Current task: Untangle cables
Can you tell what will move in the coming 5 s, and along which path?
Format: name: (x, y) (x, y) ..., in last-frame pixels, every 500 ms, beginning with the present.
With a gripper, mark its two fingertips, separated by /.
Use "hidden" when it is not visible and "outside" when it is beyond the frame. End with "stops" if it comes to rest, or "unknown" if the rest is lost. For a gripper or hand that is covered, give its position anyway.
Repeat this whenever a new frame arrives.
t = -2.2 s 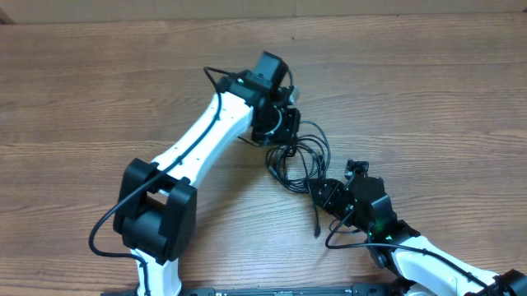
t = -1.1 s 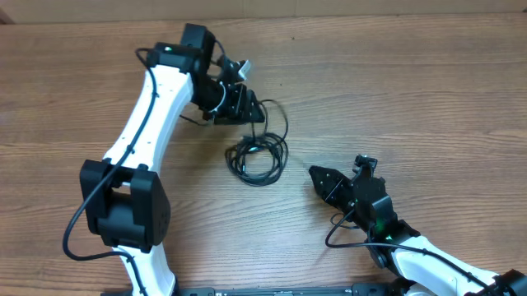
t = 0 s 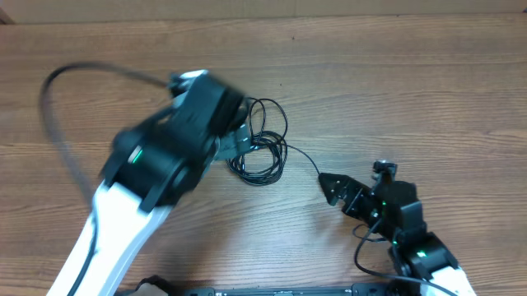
black cable with silver plugs: (258, 156) (258, 156) (260, 155) (263, 153) (266, 150) (274, 141) (284, 139) (291, 146) (305, 172) (306, 171) (303, 165)
thick black USB cable: (262, 141) (262, 141) (269, 141) (277, 140) (282, 137) (289, 133) (296, 133) (304, 145) (318, 164) (317, 158) (313, 149)
thin black cable: (267, 160) (267, 160) (271, 161) (275, 162) (274, 163) (279, 156) (289, 152) (297, 157) (303, 177) (301, 177) (298, 172)
robot's left gripper: (184, 136)/(235, 125) (230, 175)/(257, 165) (240, 181)/(247, 175) (242, 165)/(243, 165) (259, 144)/(259, 144) (275, 127)/(275, 127) (279, 126)/(279, 126) (276, 106)/(276, 106) (204, 93)/(204, 93) (210, 121)/(224, 110) (231, 128)/(254, 121)
robot's right gripper: (322, 177)/(346, 187) (340, 168)/(370, 176) (332, 172)/(363, 182) (310, 165)/(335, 172) (281, 158)/(299, 168) (280, 165)/(296, 178) (285, 154)/(294, 175) (306, 178)/(306, 178) (348, 182)/(348, 182) (313, 150)/(313, 150) (305, 161)/(324, 161)

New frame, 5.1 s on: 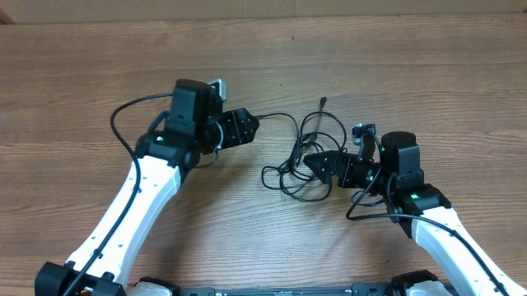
black cable with silver plugs: (303, 164) (306, 167) (307, 169) (307, 169) (309, 164) (313, 148) (306, 129) (280, 117) (230, 116) (192, 122) (200, 124)
thick black USB cable: (312, 148) (316, 150) (318, 151) (318, 151) (316, 153) (316, 149) (320, 143) (324, 143) (332, 144) (322, 150) (308, 148)
thin black cable: (298, 172) (305, 175) (312, 177) (314, 178) (313, 175) (310, 167) (316, 159) (325, 155) (325, 156) (313, 162) (302, 158)
robot's left gripper: (234, 129)/(257, 122) (268, 129)/(290, 132) (300, 147)/(313, 159) (307, 156)/(307, 156) (312, 128)/(312, 128) (332, 118)/(332, 118) (311, 107)/(311, 107) (235, 75)/(235, 75) (154, 66)/(154, 66) (113, 66)/(113, 66) (153, 75)/(153, 75)
robot's right gripper: (307, 159)/(329, 161) (334, 159)/(361, 178) (353, 152)/(379, 176) (353, 163)/(380, 187) (325, 153)/(347, 167) (298, 164)/(322, 175) (310, 171)/(336, 191) (360, 155)/(381, 183) (369, 155)/(390, 184) (365, 154)/(388, 179) (326, 135)/(349, 142)

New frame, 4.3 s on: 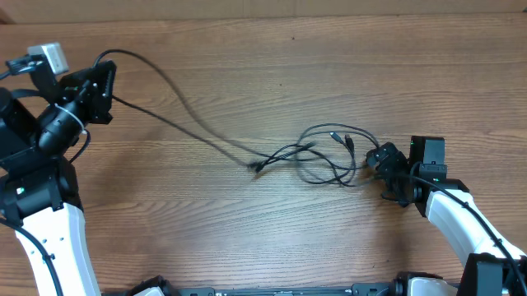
black cable with silver plugs: (189, 122) (197, 123) (205, 125) (204, 129) (203, 132) (203, 110) (173, 97) (86, 107) (109, 115) (118, 119) (116, 121)
thick black USB cable: (326, 151) (313, 149) (300, 146) (306, 146) (308, 146) (327, 141) (345, 136) (353, 134) stops
thin black cable: (317, 163) (306, 160) (294, 156) (299, 156) (301, 156) (324, 149) (344, 144) (357, 143) stops
robot's left gripper: (113, 65)/(113, 65) (134, 72)/(134, 72) (175, 79)/(176, 79) (176, 84)/(176, 84) (177, 86)/(177, 86) (177, 86)/(177, 86) (123, 62)/(123, 62) (76, 40)/(76, 40) (79, 55)/(79, 55) (56, 62)/(56, 62) (48, 68)/(48, 67)
robot's right gripper: (371, 155)/(393, 183) (347, 128)/(369, 142) (289, 146)/(323, 144) (290, 153)/(325, 148) (279, 148)/(313, 141) (283, 152)/(314, 143) (341, 134)/(369, 144) (343, 131)/(372, 144) (331, 130)/(362, 143) stops

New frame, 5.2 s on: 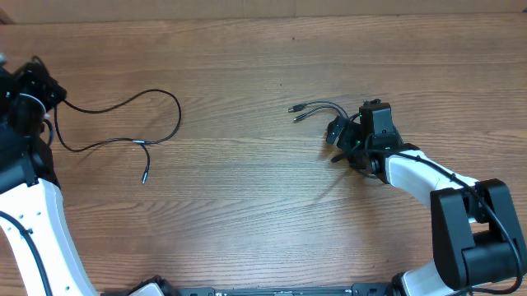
black cable with silver plugs: (115, 121) (43, 72) (50, 56) (63, 68) (69, 83) stops
thick black USB cable: (353, 134) (353, 134) (353, 134) (353, 134) (353, 134) (353, 134) (353, 134) (349, 136) (344, 139) (344, 139) (340, 135)
thin black cable: (357, 143) (357, 143) (357, 143) (357, 143) (356, 143) (356, 143) (355, 143) (349, 146) (340, 151) stops
robot's left gripper: (37, 66)/(37, 66) outside (14, 7)/(14, 7) (68, 76)/(68, 76) (40, 93)/(70, 67) (70, 63)/(97, 32) (145, 73)/(181, 53) (100, 87)/(152, 69) (108, 113)/(160, 100) (222, 137)/(258, 141) (257, 144)/(292, 154)
robot's right gripper: (331, 130)/(362, 143) (331, 130)/(362, 143) (330, 130)/(361, 143) (330, 130)/(361, 143) (330, 130)/(361, 143) (330, 130)/(360, 143) (329, 130)/(360, 143) (313, 136)/(340, 148) (365, 139)/(398, 162) (368, 172)/(383, 200) (358, 170)/(366, 188)

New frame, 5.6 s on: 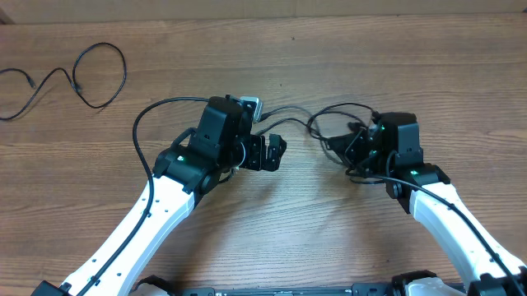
thick black USB cable: (328, 125) (325, 135) (326, 139) (329, 140) (332, 141) (335, 142) (335, 143) (335, 143) (334, 145) (327, 136) (316, 129)
thin black cable: (330, 142) (329, 152) (328, 156) (331, 158) (334, 160) (337, 162) (337, 164) (337, 165) (337, 169) (327, 168) (319, 166)
robot's left gripper: (246, 139)/(284, 145) (245, 141)/(283, 139) (274, 137)/(306, 151) (298, 142)/(317, 170) (316, 145)/(330, 177) (324, 143)/(340, 172) (329, 139)/(339, 153) (336, 150)/(336, 151) (337, 151)/(337, 151) (313, 127)/(313, 127) (294, 113)/(295, 113)
robot's right gripper: (330, 142)/(330, 142) (314, 129)/(314, 129) (322, 104)/(322, 104) (330, 101)/(330, 101) (337, 94)/(337, 94) (333, 91)/(333, 91) (331, 93)/(331, 93) (331, 93)/(331, 93) (334, 91)/(334, 99) (346, 111)/(361, 137) (327, 126)/(354, 142)

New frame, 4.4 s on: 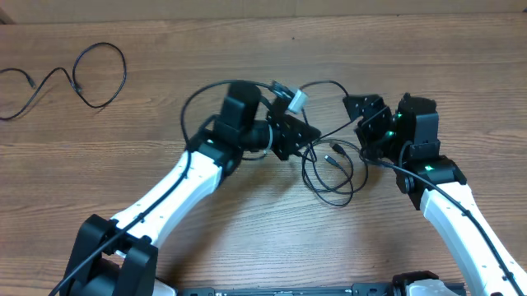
thick black USB cable: (329, 137) (316, 129) (313, 129) (311, 128) (294, 86) (296, 90) (299, 101) (288, 101) (288, 109) (291, 113) (286, 115)
thin black cable: (329, 169) (319, 165) (316, 167) (311, 172) (303, 121) (296, 125) (295, 146) (280, 148) (275, 153) (275, 154) (271, 162)
robot's left gripper: (319, 134)/(319, 134) (296, 114)/(296, 114) (294, 105)/(294, 105) (292, 103)/(292, 104) (270, 112)/(270, 112) (268, 113)/(268, 113) (278, 118)/(279, 119) (282, 121)/(283, 121) (284, 121)/(287, 124) (284, 126)/(285, 127) (281, 123)/(287, 129)
robot's right gripper: (346, 102)/(358, 127) (332, 125)/(359, 145) (315, 116)/(345, 120) (306, 116)/(306, 116) (320, 61)/(320, 61) (329, 80)/(329, 80) (322, 80)/(322, 80) (300, 93)/(300, 93) (300, 103)/(300, 103) (312, 106)/(312, 106) (301, 112)/(301, 112)

